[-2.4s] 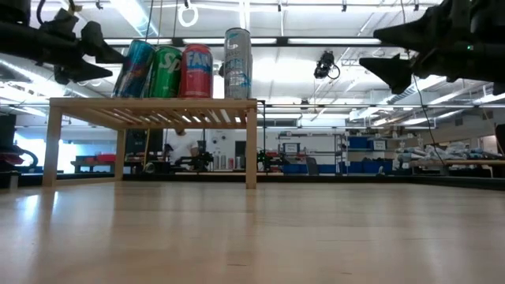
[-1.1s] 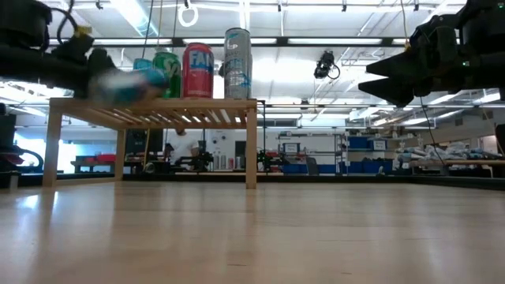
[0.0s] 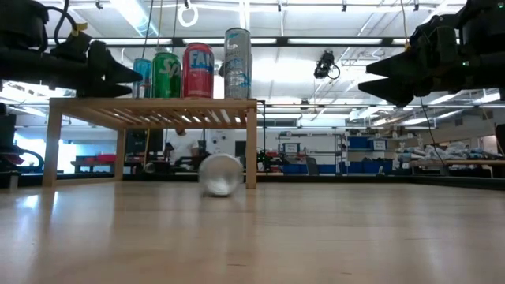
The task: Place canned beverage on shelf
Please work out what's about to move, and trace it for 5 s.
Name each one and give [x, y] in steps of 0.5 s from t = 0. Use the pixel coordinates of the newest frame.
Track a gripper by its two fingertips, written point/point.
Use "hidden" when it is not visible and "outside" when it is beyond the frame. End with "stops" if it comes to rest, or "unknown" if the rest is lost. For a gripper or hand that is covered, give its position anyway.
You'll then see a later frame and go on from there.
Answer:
blue and silver Red Bull can: [220, 174] [273, 175] [326, 175] [370, 175] [410, 175] [435, 176] [444, 176] [446, 176] [434, 169] [378, 136] [308, 103]
robot's left gripper: [133, 92]/[143, 80] [132, 95]/[142, 83] [132, 97]/[142, 85] [132, 97]/[142, 86] [132, 97]/[142, 85] [132, 96]/[142, 85] [132, 96]/[142, 85] [132, 96]/[143, 85] [133, 95]/[143, 83] [142, 81]/[135, 60] [138, 73]/[117, 47]
robot's right gripper: [365, 70]/[357, 87] [364, 58]/[357, 83] [368, 23]/[361, 53] [359, 90]/[372, 114] [378, 152]/[399, 172] [393, 168]/[417, 186] [408, 173]/[433, 187] [410, 182]/[435, 194] [408, 182]/[426, 191] [355, 130]/[366, 150] [303, 101]/[313, 121]

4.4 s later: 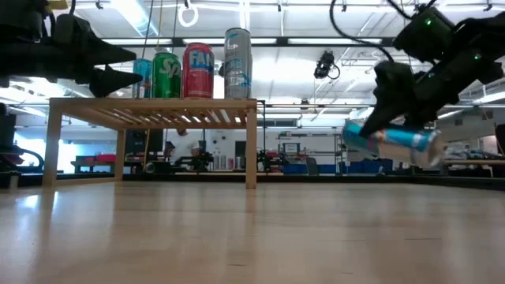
blue and silver Red Bull can: [392, 143] [322, 110] [251, 77] [199, 44] [175, 9] [168, 3] [170, 9] [170, 9] [169, 9] [167, 8] [157, 10]
robot's left gripper: [142, 78]/[136, 58] [140, 79]/[127, 55] [132, 56]/[99, 25] [135, 59]/[106, 25] [133, 46]/[101, 6] [139, 33]/outside [160, 43]/[137, 8] [178, 27]/outside [186, 24]/outside [182, 18]/outside [171, 17]/outside
robot's right gripper: [362, 139]/[374, 157] [320, 113]/[330, 133] [238, 73]/[250, 95] [160, 16]/[177, 42] outside outside outside outside outside outside outside

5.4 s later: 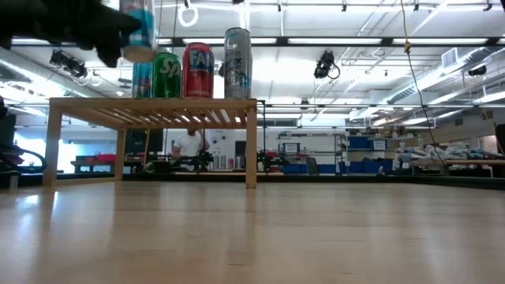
blue and silver Red Bull can: [137, 24] [127, 38] [121, 49] [123, 54] [124, 60] [126, 67] stops
robot's left gripper: [151, 40]/[142, 23] [135, 59]/[134, 49] [123, 71]/[130, 64] [120, 73]/[129, 68] [123, 75]/[131, 69] [128, 89]/[137, 84] [126, 92]/[136, 87] [124, 93]/[138, 86] [121, 69]/[136, 60] [116, 36]/[127, 19] [119, 37]/[131, 28]

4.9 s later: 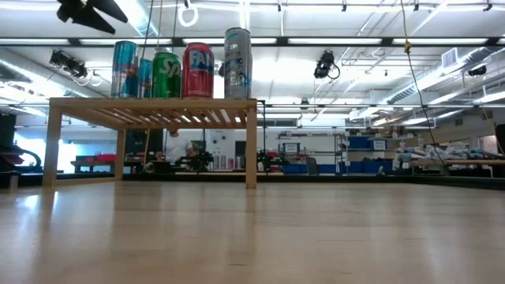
robot's left gripper: [117, 33]/[129, 22] [128, 49]/[140, 42] [123, 53]/[135, 48] [123, 54]/[133, 51] [126, 53]/[131, 51] [128, 53]/[127, 48] [125, 56]/[124, 52] [130, 56]/[127, 52] [129, 56]/[127, 52] [126, 59]/[124, 55] [124, 46]/[122, 42]

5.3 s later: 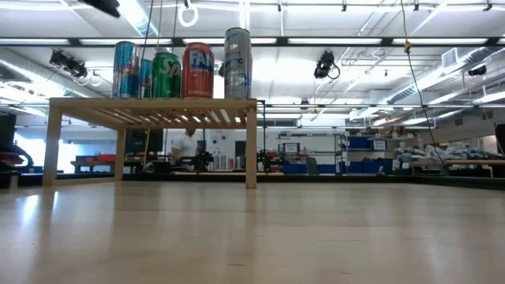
robot's left gripper: [120, 19]/[121, 10] outside [113, 3]/outside [112, 25]/[115, 7] [121, 49]/[125, 33] [126, 63]/[130, 49] [128, 66]/[129, 50] [130, 59]/[119, 37] [128, 66]/[105, 42] [125, 68]/[98, 49] [128, 72]/[107, 57]
robot's right gripper: outside outside outside outside/[333, 15] [341, 13]/[331, 34] [332, 37]/[327, 52] [331, 37]/[327, 52] [331, 39]/[327, 54] [330, 41]/[325, 55] [324, 49]/[322, 60] [317, 61]/[320, 69]

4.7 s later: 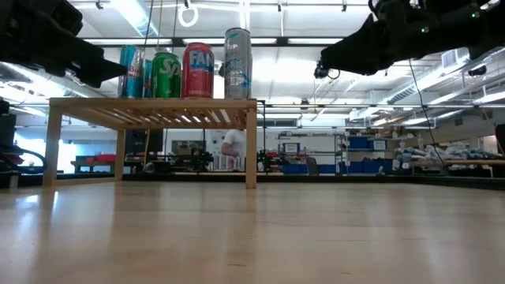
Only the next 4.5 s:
robot's left gripper: [127, 71]/[102, 54] [126, 71]/[104, 56] [124, 79]/[102, 61] [123, 81]/[103, 58] [123, 81]/[103, 58] [123, 81]/[103, 58] [123, 81]/[103, 58] [123, 81]/[103, 58] [133, 84]/[113, 62] [135, 79]/[116, 55]
robot's right gripper: [321, 54]/[321, 64] [316, 64]/[320, 71] [316, 65]/[320, 72] [319, 50]/[323, 60] [340, 4]/[342, 22] outside outside [396, 16]/[389, 37] [395, 17]/[389, 37] [392, 23]/[386, 42]

